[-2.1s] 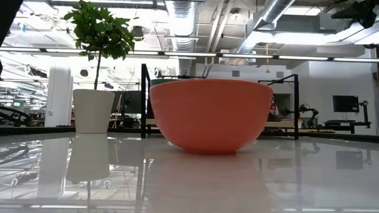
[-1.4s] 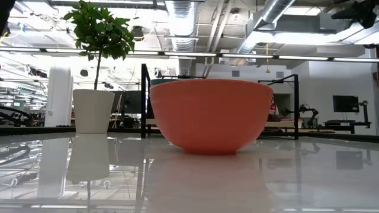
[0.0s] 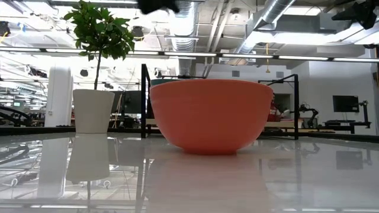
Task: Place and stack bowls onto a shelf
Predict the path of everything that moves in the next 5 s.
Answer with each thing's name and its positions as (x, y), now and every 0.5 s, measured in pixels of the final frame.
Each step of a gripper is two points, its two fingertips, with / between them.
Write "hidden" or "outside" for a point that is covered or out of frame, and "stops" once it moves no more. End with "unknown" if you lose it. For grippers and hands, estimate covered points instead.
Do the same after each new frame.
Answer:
orange bowl: (211, 115) (211, 115) (211, 115) (211, 115) (211, 115) (215, 94) (226, 39) (212, 10) (189, 42) (181, 61) (179, 66)
robot's left gripper: (180, 10)/outside (154, 52)/(161, 38) (181, 85)/(195, 71) (196, 100)/(211, 90) (189, 105)/(203, 96) (184, 112)/(190, 108) (200, 77)/(201, 77) (201, 14)/(201, 14) (179, 39)/(179, 39) (180, 62)/(180, 62) (173, 69)/(173, 69)

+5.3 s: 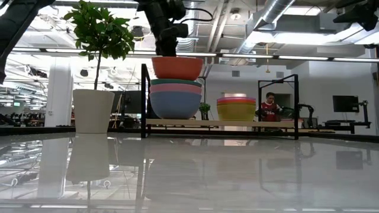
orange bowl: (177, 69) (177, 73) (177, 78) (176, 82) stops
robot's left gripper: (177, 68)/(177, 68) (177, 75)/(177, 75) (177, 72)/(178, 72) (182, 56)/(183, 55) (179, 71)/(179, 71) (179, 74)/(179, 74) (202, 25)/(202, 25) outside outside outside outside
robot's right gripper: (336, 7)/(333, 22) (336, 7)/(333, 23) (336, 7)/(333, 23) (336, 7)/(333, 23) (336, 7)/(333, 23) (336, 7)/(334, 23) outside/(332, 17) outside/(333, 14) outside outside outside

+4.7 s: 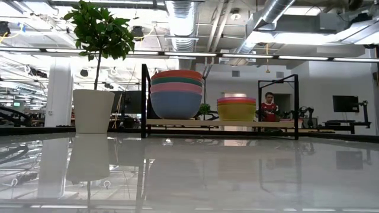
robot's left gripper: outside outside outside outside outside outside (84, 1)/(84, 1) (84, 3)/(84, 3) (89, 21)/(89, 21) (96, 36)/(96, 36) (99, 47)/(99, 47)
robot's right gripper: outside outside outside outside outside outside outside outside (334, 2)/(311, 26) (324, 16)/(305, 36) (311, 47)/(297, 61)

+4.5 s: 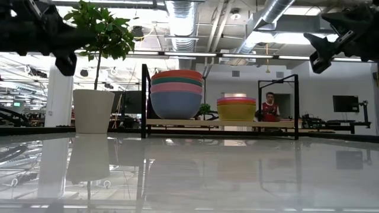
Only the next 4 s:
robot's left gripper: (96, 36)/(96, 36) (99, 47)/(99, 47) (98, 53)/(98, 53) stops
robot's right gripper: (324, 16)/(305, 36) (311, 47)/(297, 61) (316, 44)/(301, 60) (289, 66)/(289, 76) stops

